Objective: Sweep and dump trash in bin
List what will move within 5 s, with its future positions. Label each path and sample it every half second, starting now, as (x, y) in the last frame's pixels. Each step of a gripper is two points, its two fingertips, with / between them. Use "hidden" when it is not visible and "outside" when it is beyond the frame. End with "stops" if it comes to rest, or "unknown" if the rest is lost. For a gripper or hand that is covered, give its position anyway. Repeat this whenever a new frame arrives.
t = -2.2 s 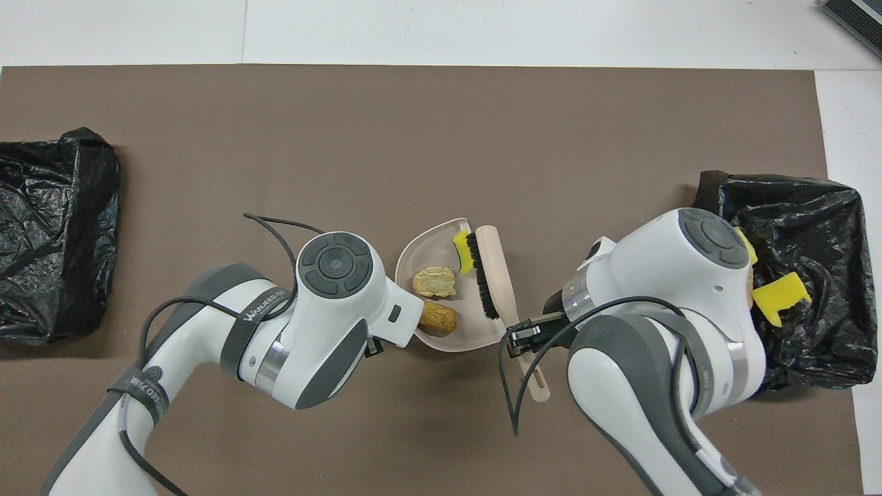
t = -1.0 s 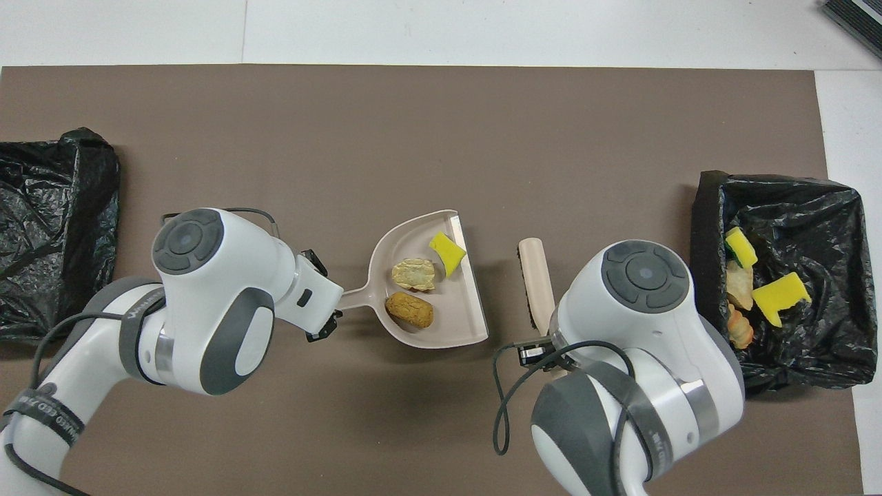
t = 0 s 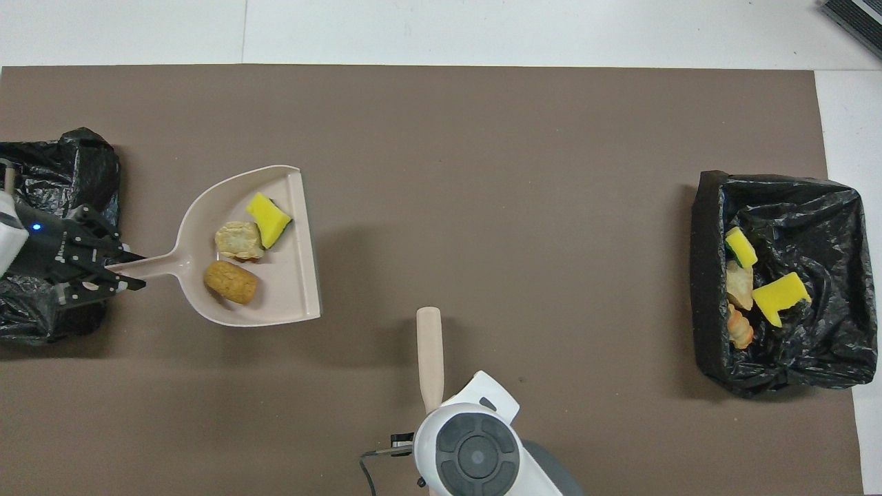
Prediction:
beige dustpan: (234, 249) (133, 239) (39, 229) (17, 238) (6, 242) hidden hidden hidden hidden hidden (22, 218)
beige hand brush: (434, 400) (418, 403) (404, 406) stops
yellow and green sponge piece: (269, 219) (164, 209) (69, 200) hidden hidden hidden (24, 208) (40, 208) (40, 208) (40, 208) hidden
pale striped pastry: (238, 240) (135, 231) (40, 223) hidden hidden hidden (15, 231) (29, 238) (29, 238) (29, 238) hidden
brown nugget: (232, 281) (128, 273) (34, 266) hidden hidden hidden (18, 272) (30, 279) (30, 280) (30, 280) hidden
robot's left gripper: (138, 283)/(139, 263) (13, 279)/(14, 259) outside outside outside outside outside outside outside outside outside
robot's right gripper: (444, 438)/(428, 439) (406, 447)/(391, 448) (429, 440)/(374, 443) (477, 362)/(416, 367) (569, 269)/(509, 280) (699, 215)/(640, 226) (785, 218)/(726, 221) (810, 241)/(741, 243) (839, 233)/(768, 232) (838, 230)/(767, 229) (829, 217)/(758, 217)

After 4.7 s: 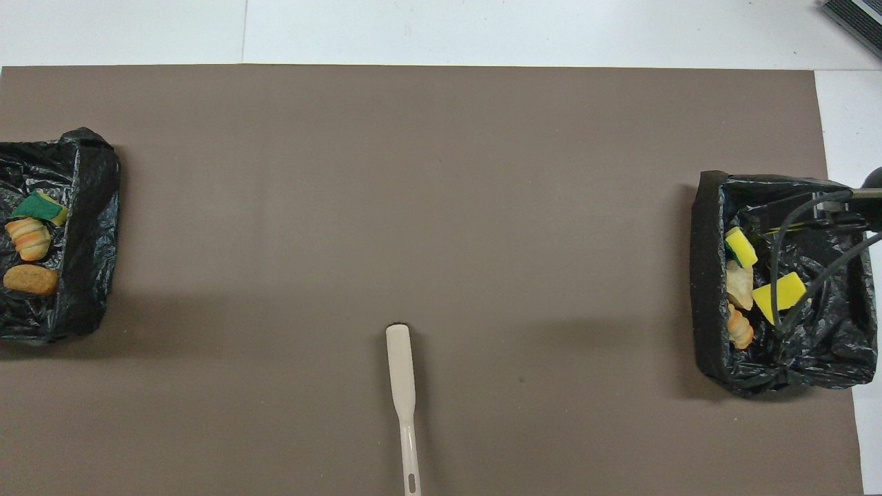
beige dustpan: hidden (22, 218) (157, 220) (237, 208) (290, 201) (361, 205) (396, 204) stops
robot's left gripper: outside outside (47, 249)/(44, 229) (161, 264)/(147, 252) (248, 262)/(229, 257) (343, 264)/(324, 263) (388, 261)/(370, 260) (391, 259)/(371, 259) (403, 255)/(352, 255) (336, 230)/(277, 230) (177, 233)/(110, 231)

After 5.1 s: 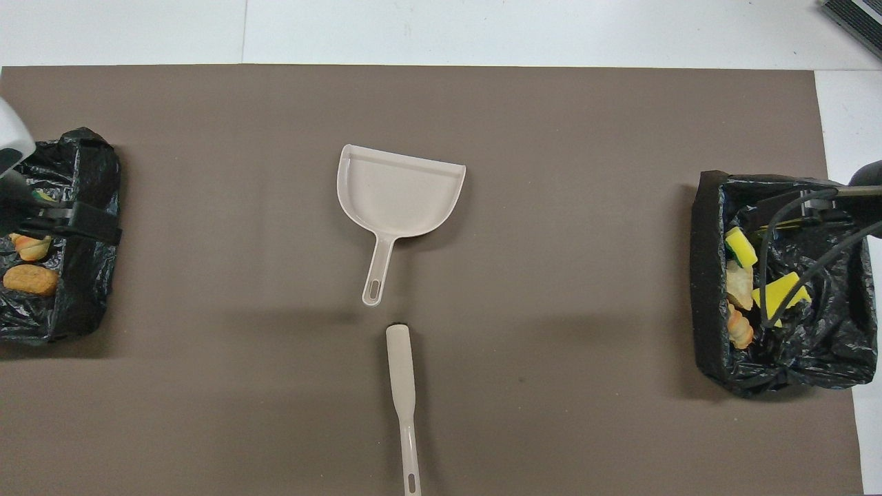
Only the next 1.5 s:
robot's left gripper: (115, 235)/(43, 231) (56, 239)/outside (81, 227)/(4, 222) unknown

